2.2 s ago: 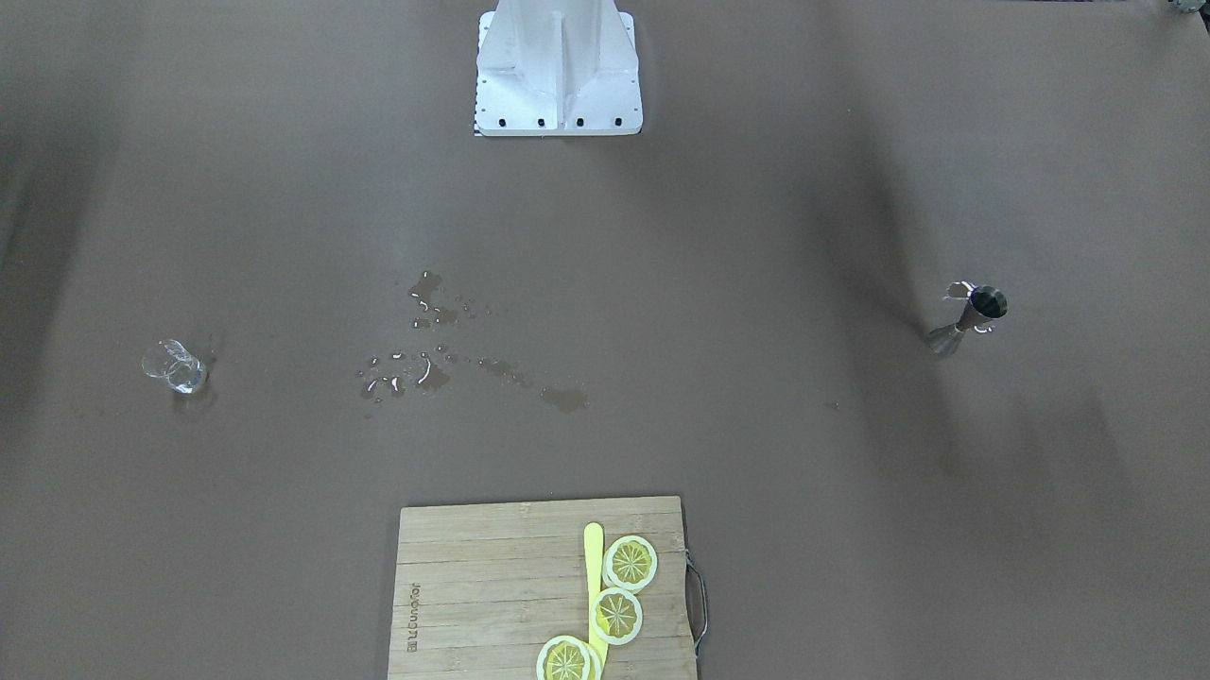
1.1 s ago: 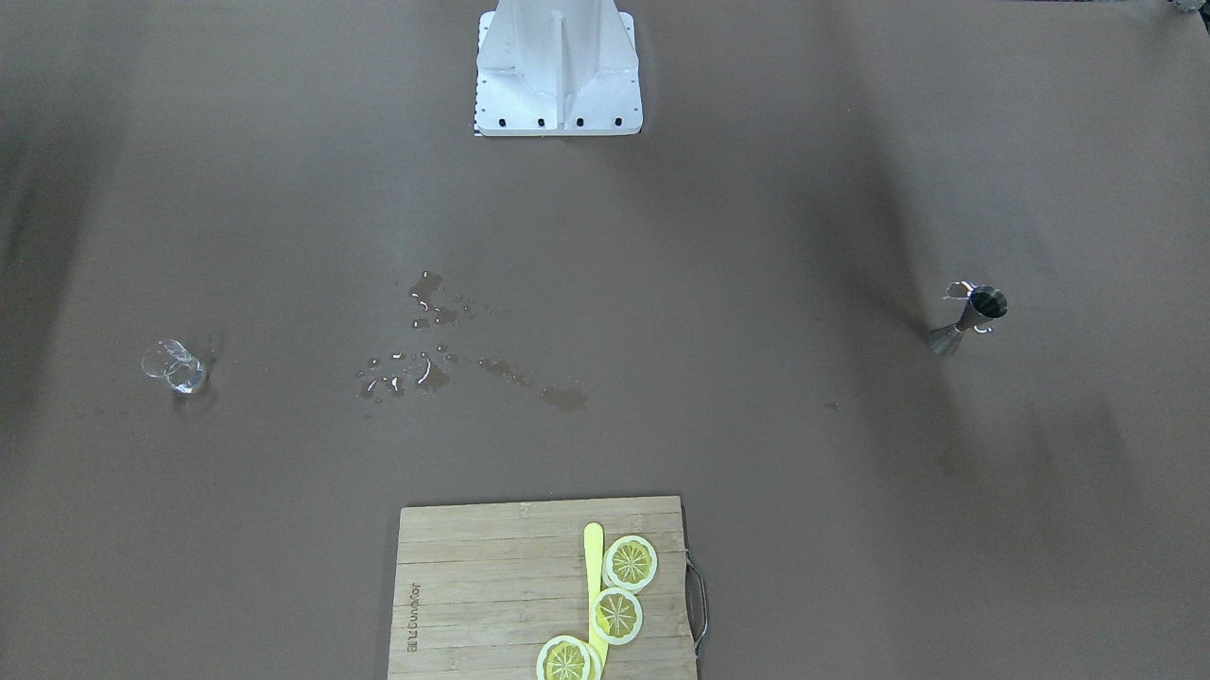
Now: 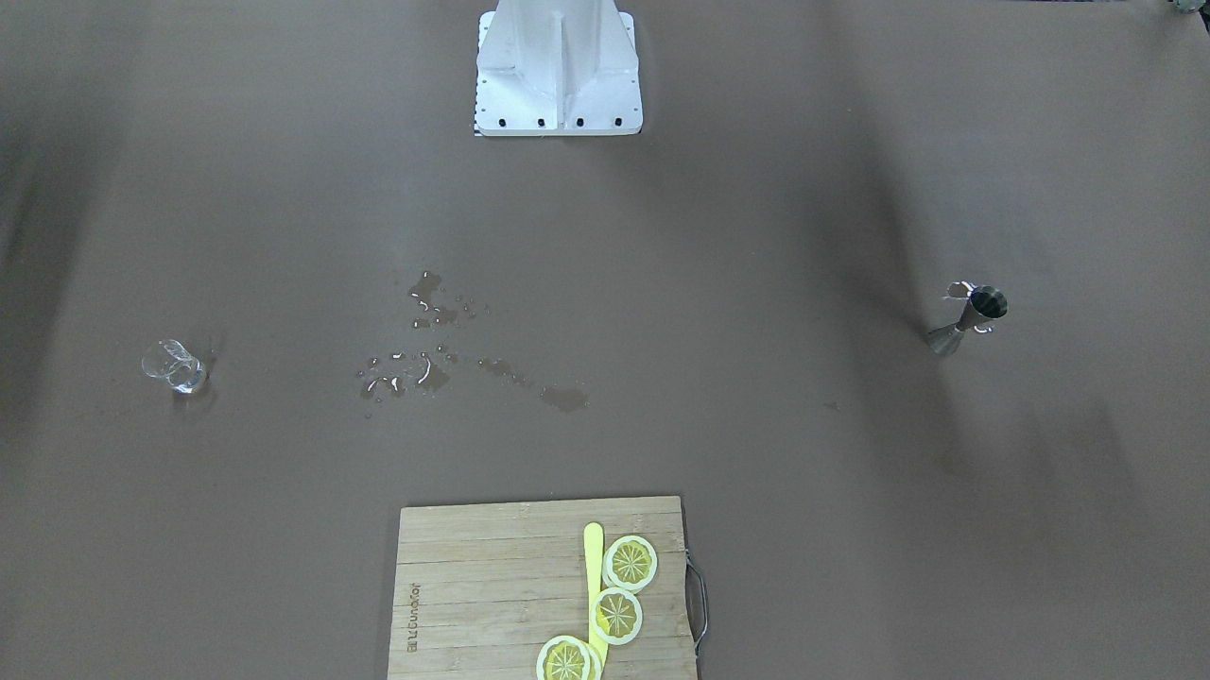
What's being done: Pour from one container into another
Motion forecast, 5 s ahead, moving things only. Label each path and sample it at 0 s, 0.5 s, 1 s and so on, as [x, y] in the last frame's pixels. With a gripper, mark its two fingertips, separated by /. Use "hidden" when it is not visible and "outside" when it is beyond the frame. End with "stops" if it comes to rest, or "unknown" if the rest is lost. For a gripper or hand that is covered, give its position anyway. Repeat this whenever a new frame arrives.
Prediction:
robot's left gripper: outside outside outside outside outside outside outside outside [1208, 272]/[1151, 289] [1077, 244]/[1017, 257] [1011, 220]/[953, 234]

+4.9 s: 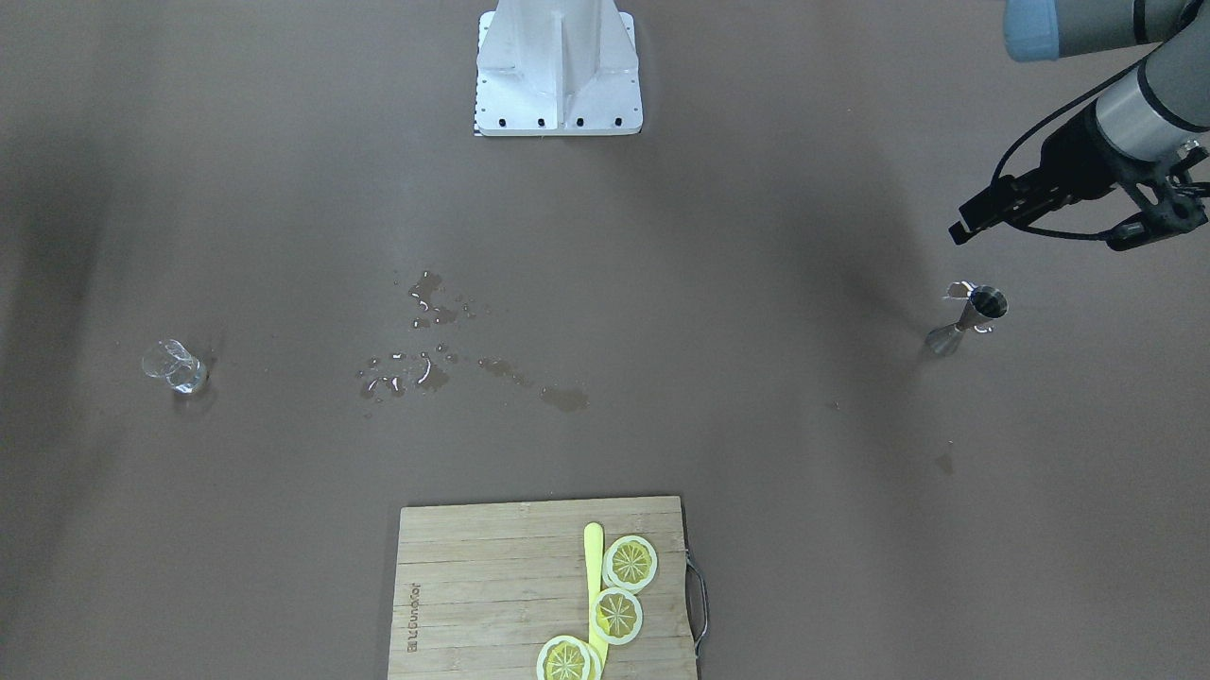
robot's left gripper: [1014, 223]/[956, 238] [1004, 177]/[942, 187] [991, 137]/[924, 144] [956, 141]/[892, 156] [912, 149]/[853, 168] [923, 154]/[867, 173] [961, 166]/[902, 186] [973, 195]/[918, 215] [976, 224]/[921, 240] [982, 240]/[924, 255] [970, 257]/[913, 272]
robot's right gripper: outside [5, 272]/outside [27, 249]/outside [50, 249]/[14, 316] [62, 271]/[31, 337] [82, 300]/[56, 366] [98, 314]/[75, 381] [100, 316]/[77, 383] [107, 315]/[84, 383] [105, 308]/[85, 375] [102, 301]/[88, 367]

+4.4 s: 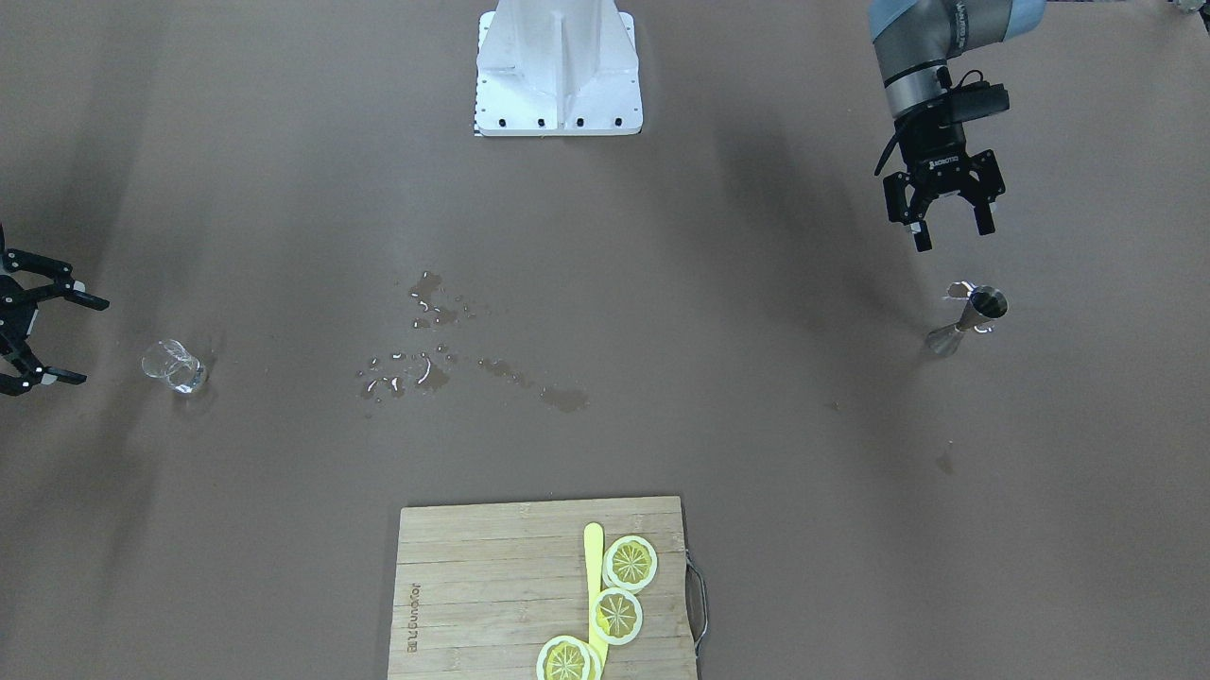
steel jigger: [966, 321] [966, 321] [966, 321] [966, 321] [966, 321] [966, 321] [966, 321] [966, 321] [965, 321] [921, 322] [865, 322]
robot's left gripper: [985, 236]/[927, 252] [970, 254]/[913, 269] [978, 271]/[924, 288] [986, 295]/[934, 313] [994, 306]/[943, 326] [993, 324]/[948, 344] [996, 331]/[958, 349] [990, 336]/[959, 350] [979, 342]/[966, 348] [984, 351]/[969, 355] [933, 361]/[914, 361]
robot's right gripper: [106, 310]/[85, 378] [100, 301]/[85, 367] [117, 307]/[105, 373] [131, 327]/[116, 391] [142, 333]/[127, 397] [143, 333]/[130, 396] [149, 338]/[136, 400] [154, 345]/[142, 408] [165, 341]/[154, 404] [177, 337]/[168, 397] [185, 335]/[177, 393]

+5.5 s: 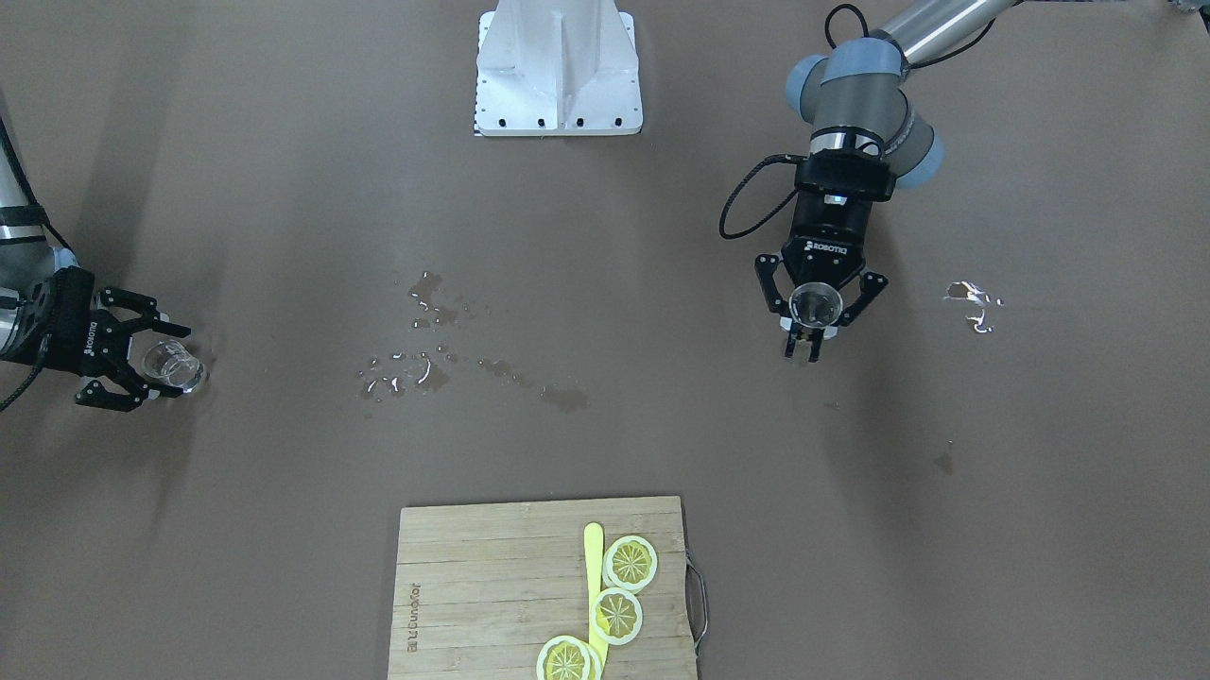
steel jigger: [809, 323] [700, 309] [601, 297] [571, 281] [544, 267] [526, 256] [508, 246] [512, 244] stops
small clear glass cup: [174, 366] [175, 365] [176, 361] [178, 359] [181, 357] [193, 359] [204, 361] [232, 359] [261, 356] [311, 325] [357, 298]
robot's left gripper: [815, 364]/[795, 360] [699, 350]/[681, 342] [595, 335]/[581, 326] [568, 329]/[554, 319] [529, 297]/[517, 286] [506, 278]/[496, 266] [490, 280]/[480, 268] [499, 275]/[489, 263] stops
robot's right gripper: [189, 336]/[182, 391] [190, 340]/[184, 389] [191, 344]/[186, 386] [193, 347]/[188, 383] [195, 348]/[191, 381] [202, 347]/[198, 380] [221, 353]/[217, 388] [256, 360]/[248, 399] [283, 354]/[267, 394] [323, 329]/[309, 367] [363, 298]/[353, 336]

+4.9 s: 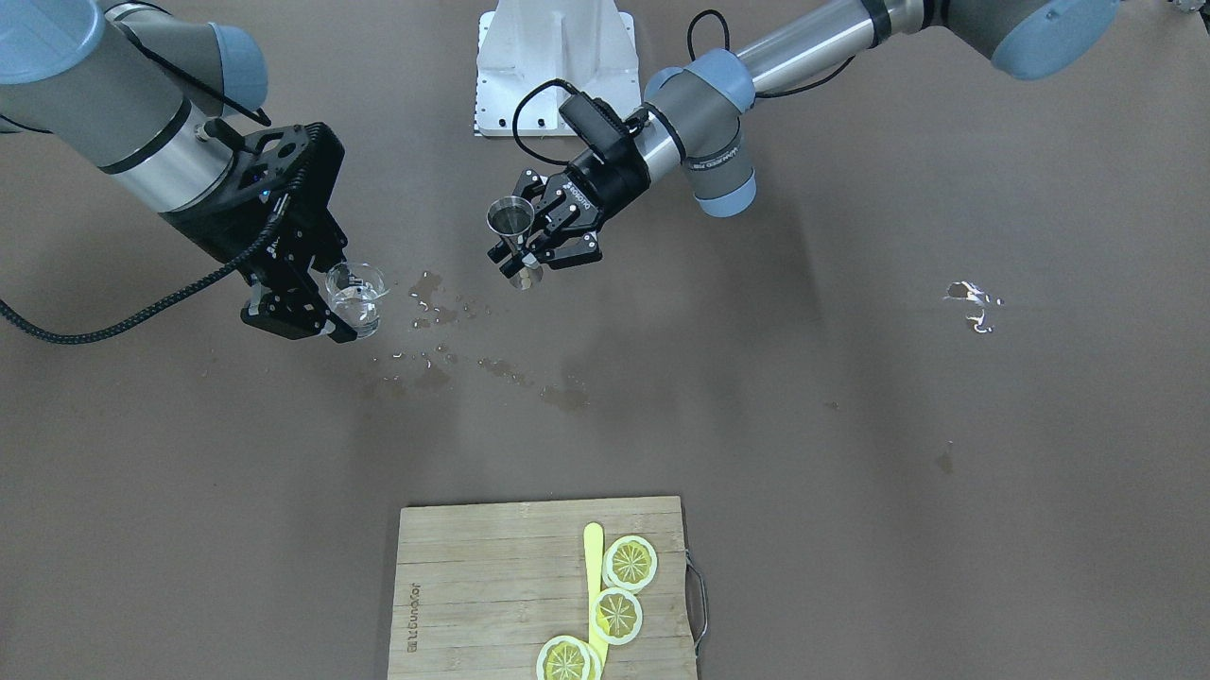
small clear glass cup: [355, 298] [367, 292] [379, 286] [391, 280] [403, 264] [415, 247] [427, 231] [426, 211] [423, 199] [420, 188] [422, 184]
robot's right gripper: [361, 299]/[351, 338] [369, 291]/[359, 329] [376, 289]/[367, 327] [394, 279]/[385, 319] [400, 258]/[398, 297] [409, 244]/[411, 282] [416, 228]/[419, 267] [411, 212]/[413, 251] [410, 193]/[413, 231] [410, 181]/[413, 219] [403, 181]/[404, 220]

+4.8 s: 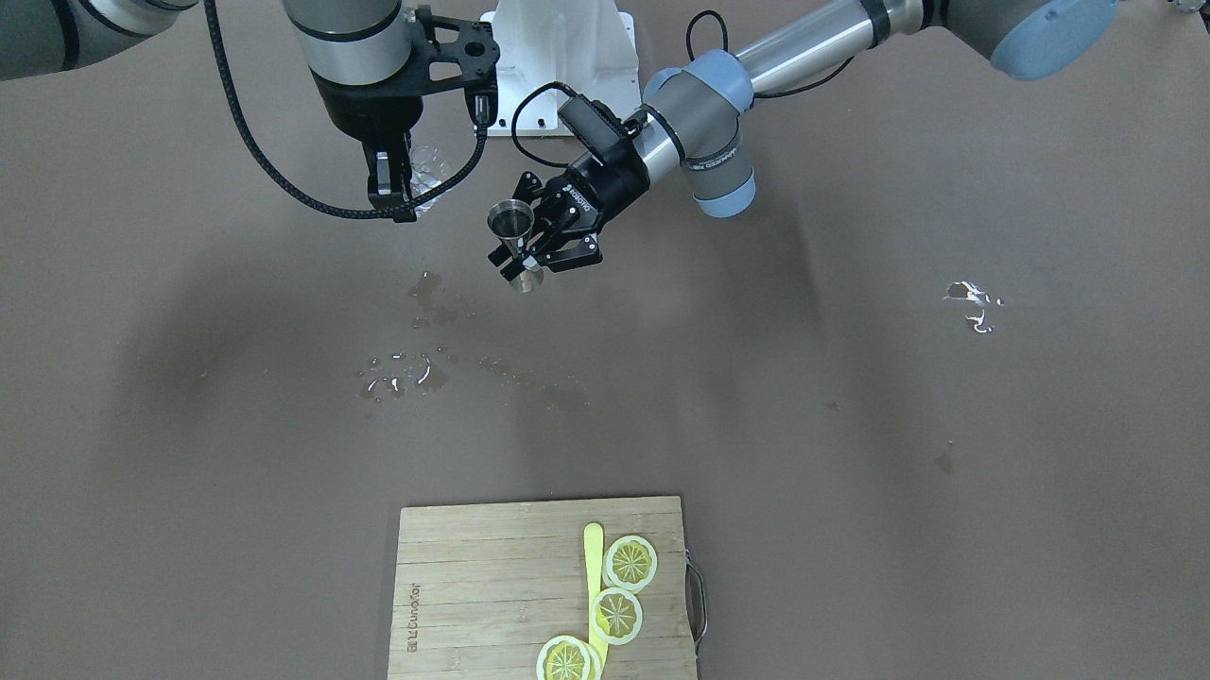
small clear glass cup: [418, 181] [430, 188] [442, 195] [454, 202] [453, 200] [452, 197] [458, 202] [465, 210] [473, 217] [478, 219] [483, 219]
robot's right gripper: [405, 180]/[406, 219] [409, 192]/[410, 232] [431, 206]/[430, 247] [433, 202]/[434, 243] [428, 196]/[433, 236] [428, 188]/[436, 228] [437, 189]/[445, 229] [442, 202]/[451, 242] [452, 209]/[461, 250] stops

